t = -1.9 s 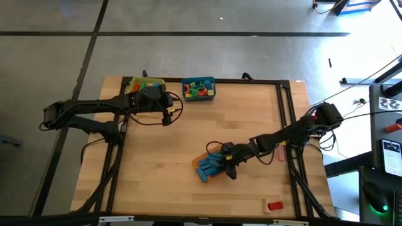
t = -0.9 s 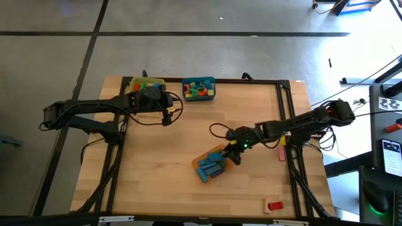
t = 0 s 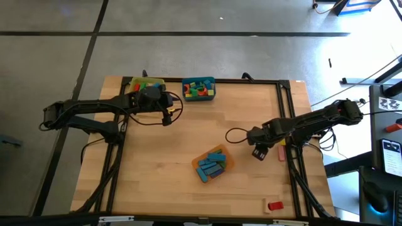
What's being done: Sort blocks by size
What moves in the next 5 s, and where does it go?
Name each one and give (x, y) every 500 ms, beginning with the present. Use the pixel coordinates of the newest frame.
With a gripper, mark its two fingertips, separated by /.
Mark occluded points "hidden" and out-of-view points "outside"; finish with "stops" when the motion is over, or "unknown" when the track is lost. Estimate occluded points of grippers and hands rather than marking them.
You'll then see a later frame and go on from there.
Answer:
blue rectangular block: (216, 157) (216, 157) (216, 157) (215, 157) (215, 157) (214, 158) (214, 158) (212, 159) (207, 161) stops
orange bin: (213, 164) (213, 164) (213, 164) (212, 164) (212, 164) (211, 164) (211, 164) (209, 165) (203, 167) stops
robot's right gripper: (259, 150)/(263, 145) (272, 151)/(274, 147) (280, 151)/(280, 150) (284, 153)/(284, 153) (263, 151)/(263, 151) (274, 153)/(275, 152) (277, 161)/(277, 161) (267, 157)/(267, 157) (260, 148)/(260, 148) (276, 137)/(276, 137) (281, 139)/(281, 139)

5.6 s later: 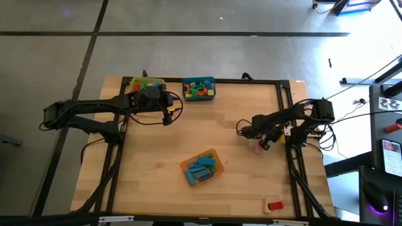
yellow rectangular block: (281, 137) hidden hidden (247, 136) hidden hidden hidden hidden (223, 133) (209, 151) (203, 166)
robot's right gripper: (281, 137)/(281, 137) (284, 137)/(284, 137) (272, 135)/(272, 135) (248, 133)/(249, 133) (243, 130)/(246, 128) (243, 134)/(251, 130) (243, 135)/(250, 132) (241, 134)/(245, 132) (223, 134)/(226, 131) (208, 156)/(208, 151) (204, 170)/(204, 166)

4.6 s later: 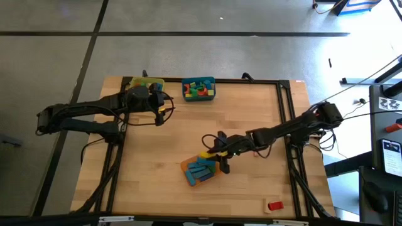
yellow rectangular block: (207, 155) (203, 165) (204, 167) (205, 170) stops
pink rectangular block: (257, 149) (257, 149) (257, 149) (257, 149) (257, 149) (257, 149) (250, 148) (241, 148) (233, 148) (223, 153) (214, 160)
robot's right gripper: (206, 158)/(207, 153) (205, 170)/(204, 166) (204, 170)/(204, 164) (203, 162)/(203, 154) (230, 146)/(235, 141) (253, 146)/(260, 143) (254, 150)/(261, 148) (254, 151)/(259, 149) (238, 150)/(241, 147) (211, 155)/(212, 151) (206, 168)/(206, 163)

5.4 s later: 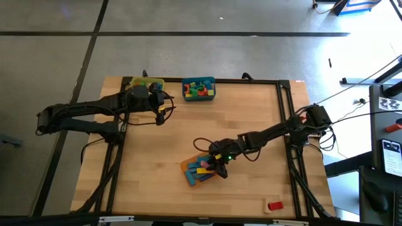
pink rectangular block: (206, 165) (203, 177) stops
robot's right gripper: (206, 169)/(206, 165) (212, 171)/(212, 165) (234, 180)/(238, 176) (253, 202)/(263, 202) (264, 202)/(273, 201) (263, 205)/(272, 204) (259, 192)/(268, 191) (265, 196)/(274, 194) (261, 201)/(269, 196) (262, 209)/(269, 204) (254, 193)/(261, 189)

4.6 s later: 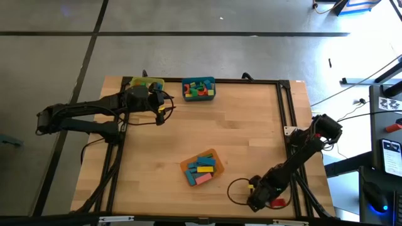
robot's right gripper: (260, 206)/(267, 201) (252, 191)/(260, 187) (252, 184)/(257, 182) (247, 178)/(249, 177) (228, 144)/(230, 142) (215, 114)/(216, 112) (199, 91)/(201, 90) (199, 85)/(200, 84) (197, 88)/(201, 84) (208, 96)/(212, 90) (224, 132)/(227, 125)

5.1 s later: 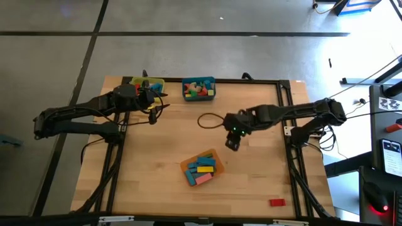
red block: (277, 203) (277, 203) (277, 203) (277, 203) (277, 203) (280, 203) (261, 195) (241, 177) (223, 140) (205, 107) (191, 89)
robot's right gripper: (226, 135)/(230, 128) (244, 161)/(249, 155) (261, 182)/(269, 179) (268, 201)/(276, 199) (268, 203)/(276, 201) (273, 204)/(274, 203) (257, 199)/(258, 198) (239, 181)/(240, 180) (225, 144)/(225, 143) (203, 109)/(204, 108) (190, 92)/(191, 91)

